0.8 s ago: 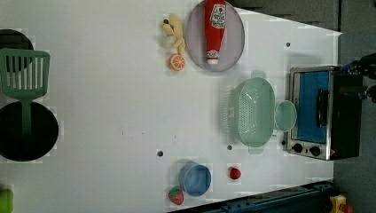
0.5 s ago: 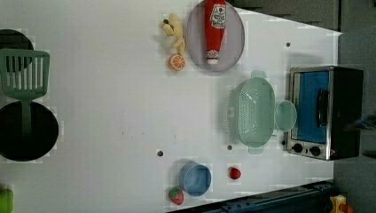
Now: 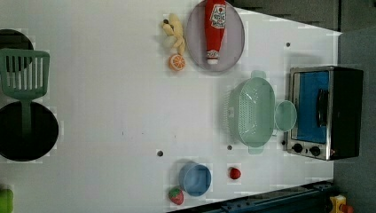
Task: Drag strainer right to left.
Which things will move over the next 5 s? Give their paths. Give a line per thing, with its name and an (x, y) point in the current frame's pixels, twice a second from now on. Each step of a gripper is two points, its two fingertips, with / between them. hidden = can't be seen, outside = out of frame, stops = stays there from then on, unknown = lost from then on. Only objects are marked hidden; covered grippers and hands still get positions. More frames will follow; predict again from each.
green oval strainer: (251, 112) (251, 112) (251, 112) (251, 112) (241, 111) (229, 111) (214, 112) (196, 114) (179, 117) (167, 120) (154, 124)
black robot gripper: outside (279, 104)/(287, 130) (251, 107)/(255, 133) (240, 103)/(240, 129) (229, 101)/(229, 128) (215, 101)/(217, 129) (197, 101)/(201, 130) (176, 103)/(181, 132) (156, 104)/(162, 135) (146, 109)/(154, 139) (136, 114)/(145, 144)

